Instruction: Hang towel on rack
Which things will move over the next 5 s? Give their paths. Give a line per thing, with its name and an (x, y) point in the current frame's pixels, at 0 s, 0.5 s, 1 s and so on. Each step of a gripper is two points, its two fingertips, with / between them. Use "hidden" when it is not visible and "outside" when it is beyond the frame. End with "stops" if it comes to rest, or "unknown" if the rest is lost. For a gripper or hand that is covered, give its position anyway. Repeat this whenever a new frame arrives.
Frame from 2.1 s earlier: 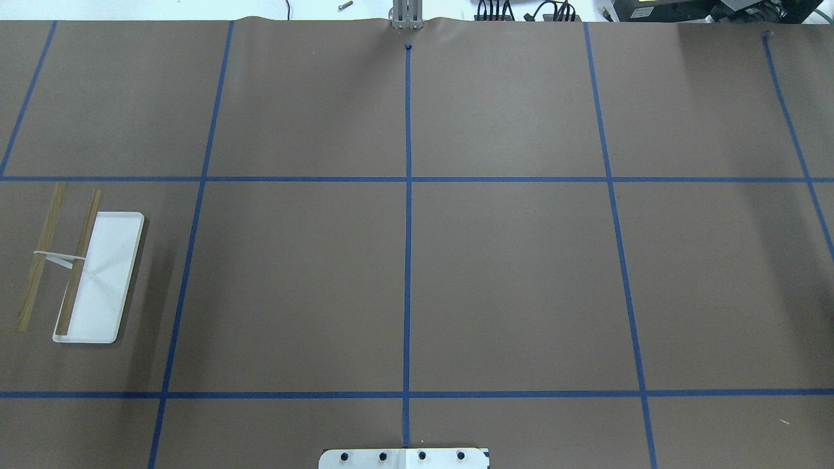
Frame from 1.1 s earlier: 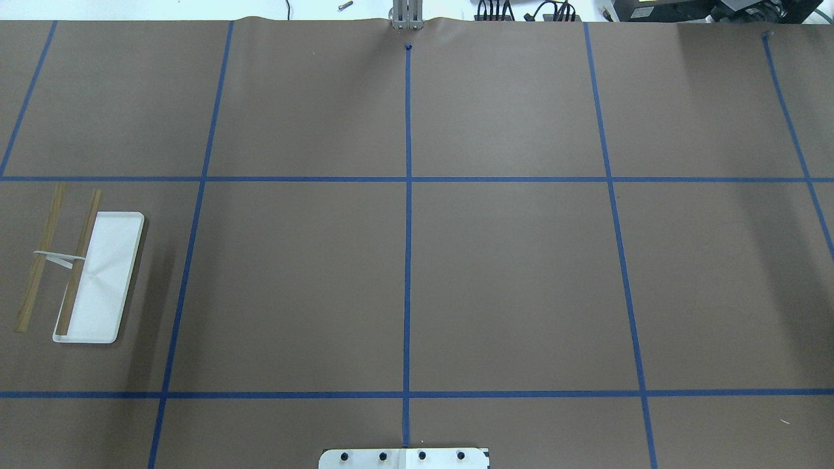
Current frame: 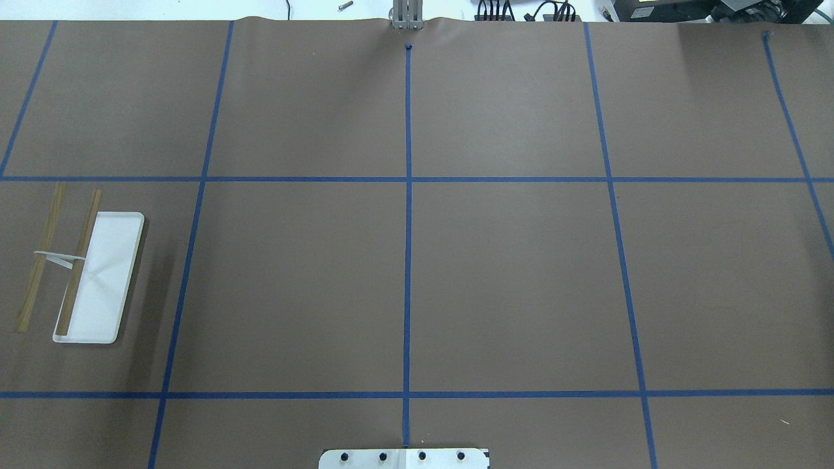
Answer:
blue towel: hidden hidden hidden hidden hidden hidden hidden hidden hidden (733, 114) (602, 112)
robot's left gripper: outside outside outside outside outside outside outside outside outside outside (53, 83)/(99, 48)
robot's right gripper: outside outside outside outside outside outside outside outside outside (797, 37)/(797, 37) (642, 28)/(642, 28)

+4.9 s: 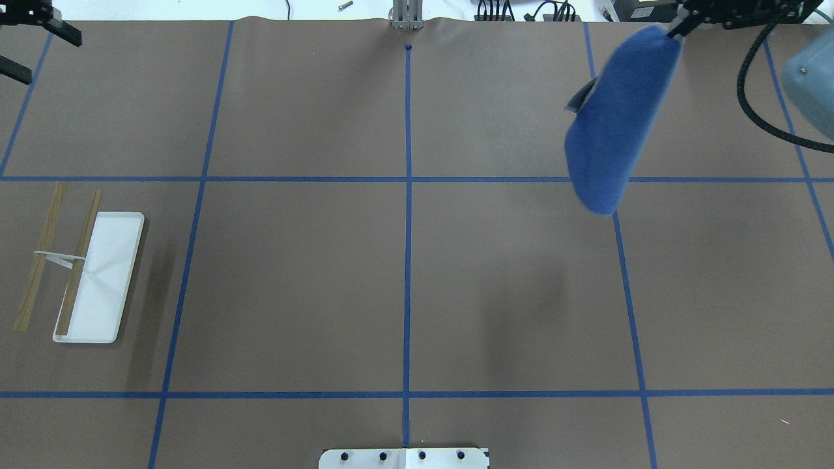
blue towel: (620, 119) (531, 84) (466, 73) (436, 69) (413, 63) (384, 57) stops
robot's left gripper: (32, 78)/(79, 44) (123, 104)/(163, 73) (222, 136)/(254, 100) (302, 153)/(322, 105) (329, 143)/(346, 92) (342, 134)/(352, 80) (339, 116)/(335, 54) (338, 98)/(315, 28) (353, 113)/(327, 44) (363, 121)/(337, 53) (364, 120)/(337, 52)
robot's right gripper: (667, 33)/(667, 34) outside outside outside outside outside outside outside outside outside outside

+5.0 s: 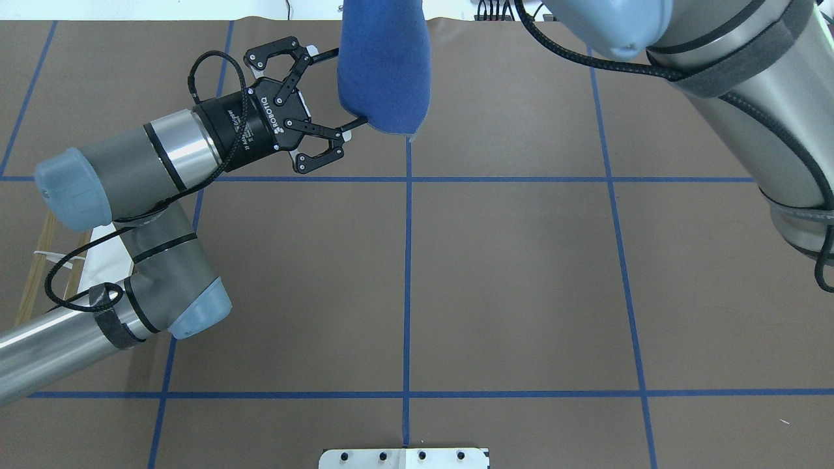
blue towel: (384, 56) (395, 62) (406, 67) (362, 94) (258, 143) (154, 192) (83, 232) (63, 259) (59, 262) stops
robot's left gripper: (364, 119)/(338, 52) (363, 92)/(354, 70) (355, 78)/(354, 77) (342, 89)/(342, 88) (255, 82)/(255, 81) (122, 136)/(122, 136) (32, 192)/(33, 192) outside outside outside outside
robot's right gripper: outside outside outside outside outside outside outside/(604, 9) outside/(605, 11) outside/(604, 13) outside/(611, 22) outside/(620, 31)

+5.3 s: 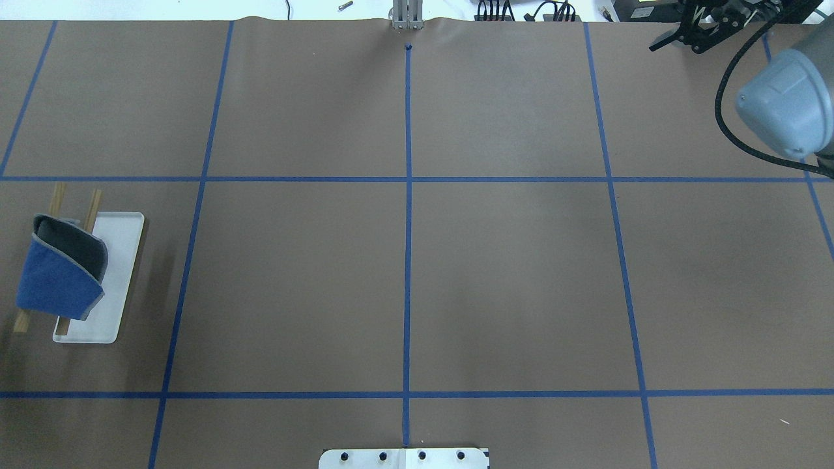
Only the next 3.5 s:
robot's right gripper: outside/(645, 44) (662, 27)/(710, 66) (727, 79)/(781, 100) (786, 117)/outside (823, 153)/outside (826, 158)/outside (823, 160)/outside (820, 174)/outside

